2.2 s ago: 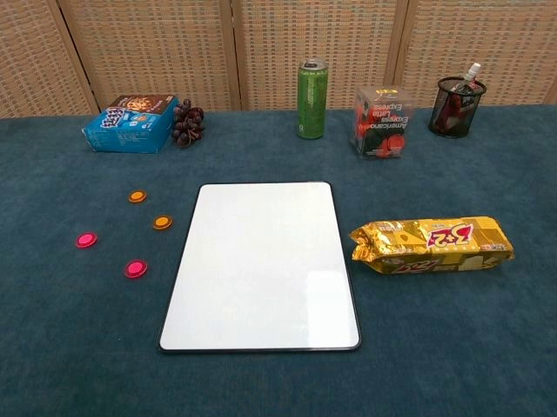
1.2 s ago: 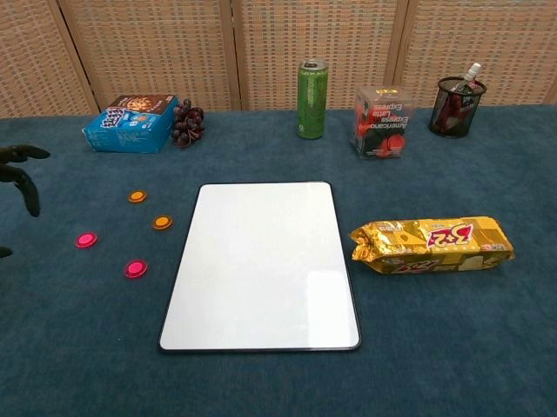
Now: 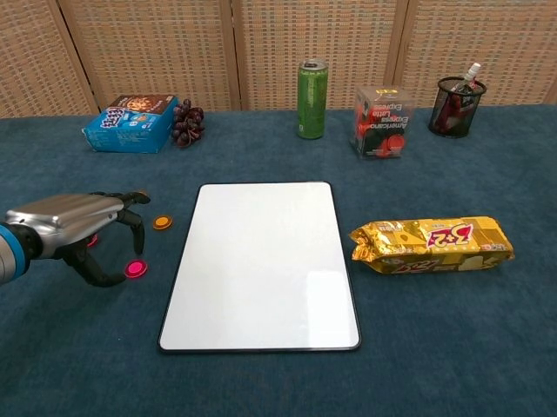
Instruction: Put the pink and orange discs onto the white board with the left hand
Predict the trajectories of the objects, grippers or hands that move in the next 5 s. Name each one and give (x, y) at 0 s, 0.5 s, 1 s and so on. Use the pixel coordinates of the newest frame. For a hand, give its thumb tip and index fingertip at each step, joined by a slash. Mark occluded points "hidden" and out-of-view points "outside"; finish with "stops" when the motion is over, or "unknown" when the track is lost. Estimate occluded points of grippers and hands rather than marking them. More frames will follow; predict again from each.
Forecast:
pink disc: (135, 268) (134, 272) (175, 258) (219, 271) stops
orange disc: (162, 222) (162, 222) (162, 222) hidden (162, 222) (162, 222) (162, 223) (176, 221) (204, 220) (215, 236) (215, 236)
left robot hand: (123, 277)/(139, 253) (127, 284)/(139, 262) (169, 271)/(180, 248) (207, 275)/(230, 226) (161, 226)/(179, 194) (150, 229)/(164, 204) (157, 233)/(167, 212) (173, 233)/(181, 214) (201, 230)/(211, 210) (198, 242)/(212, 213) (129, 234)/(147, 202)

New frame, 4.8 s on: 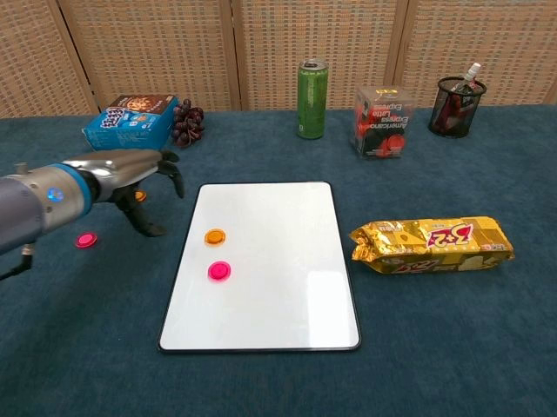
pink disc: (86, 240) (86, 240) (86, 240) (86, 241) (86, 242) (127, 228) (240, 246) (263, 254) (265, 263) stops
left robot hand: (164, 231)/(182, 196) (77, 238)/(94, 210) (69, 248)/(84, 222) (73, 250)/(85, 227) (78, 252)/(87, 232) (118, 239)/(127, 219) (231, 256)/(239, 236) (255, 263)/(258, 244) (245, 250)/(254, 227) (171, 194)/(180, 175) (151, 196)/(158, 180)

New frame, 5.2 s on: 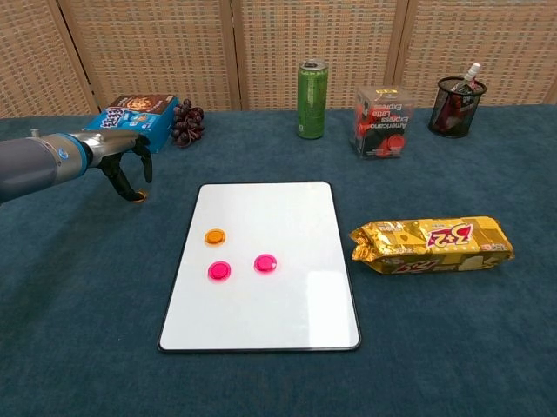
orange disc: (137, 196) (137, 196) (138, 196) (148, 194) (192, 192) (241, 211) (254, 226) (255, 229) stops
left robot hand: (143, 196)/(149, 182) (131, 202)/(139, 186) (135, 205)/(142, 189) (144, 202)/(151, 187) (189, 201)/(197, 185) (238, 221)/(245, 204) (251, 236)/(258, 219) (254, 239)/(259, 222) (253, 238)/(266, 210) (201, 208)/(224, 147) (117, 158)/(147, 55)

